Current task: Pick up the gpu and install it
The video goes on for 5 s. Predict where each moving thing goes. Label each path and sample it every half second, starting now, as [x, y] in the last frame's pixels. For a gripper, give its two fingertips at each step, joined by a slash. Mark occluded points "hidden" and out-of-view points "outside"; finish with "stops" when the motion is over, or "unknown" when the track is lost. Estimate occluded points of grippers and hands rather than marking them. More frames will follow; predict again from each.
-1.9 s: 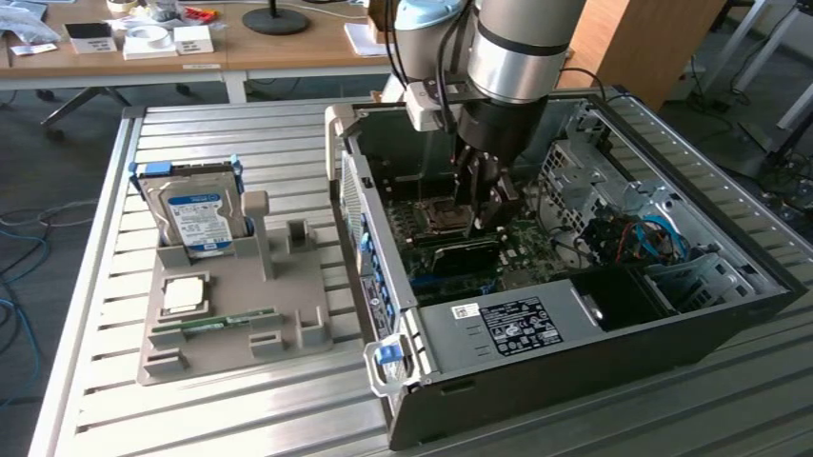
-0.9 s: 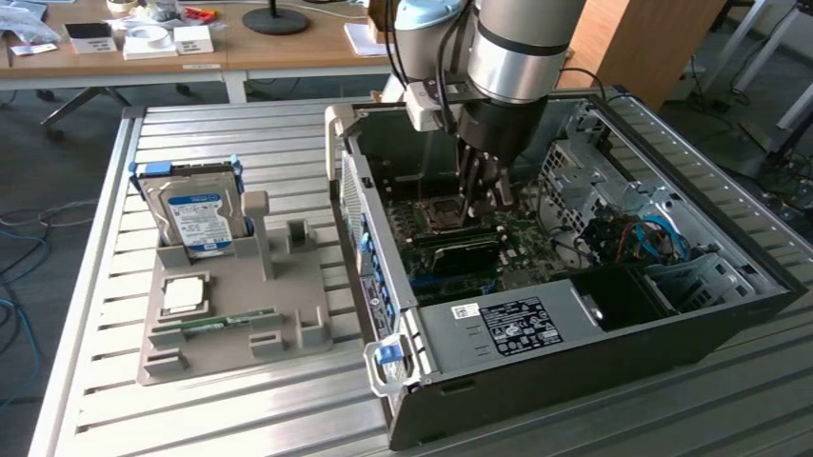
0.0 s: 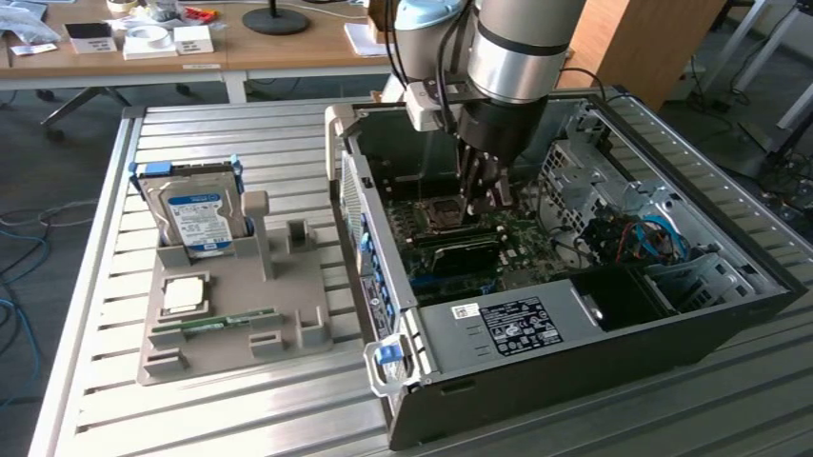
gripper: [467, 222]/[467, 222] [466, 220]/[466, 220] [464, 223]/[464, 223] [462, 227]/[462, 228] [461, 230]/[461, 231] [461, 231]/[461, 231] [460, 231]/[460, 231] [459, 233]/[459, 234] [458, 234]/[458, 234] stops

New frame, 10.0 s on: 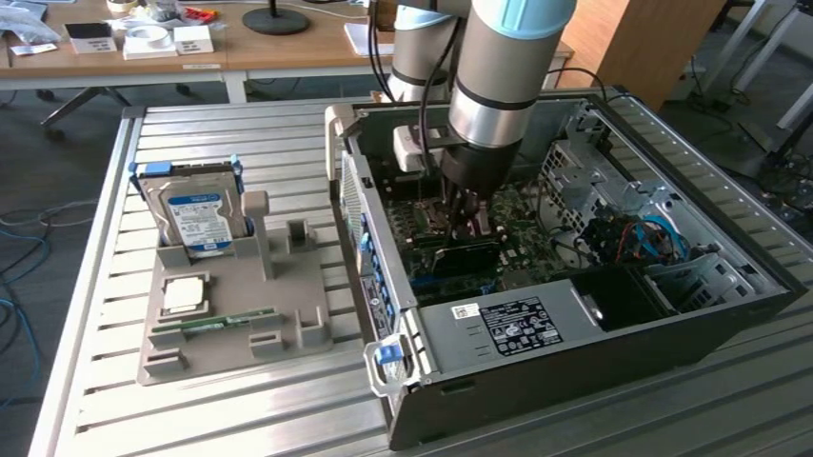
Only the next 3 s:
gripper: [452, 244]/[453, 245] [452, 244]/[452, 245] [453, 241]/[453, 241] [455, 234]/[455, 235] [457, 227]/[457, 227] [459, 219]/[459, 220] [461, 212]/[461, 213]

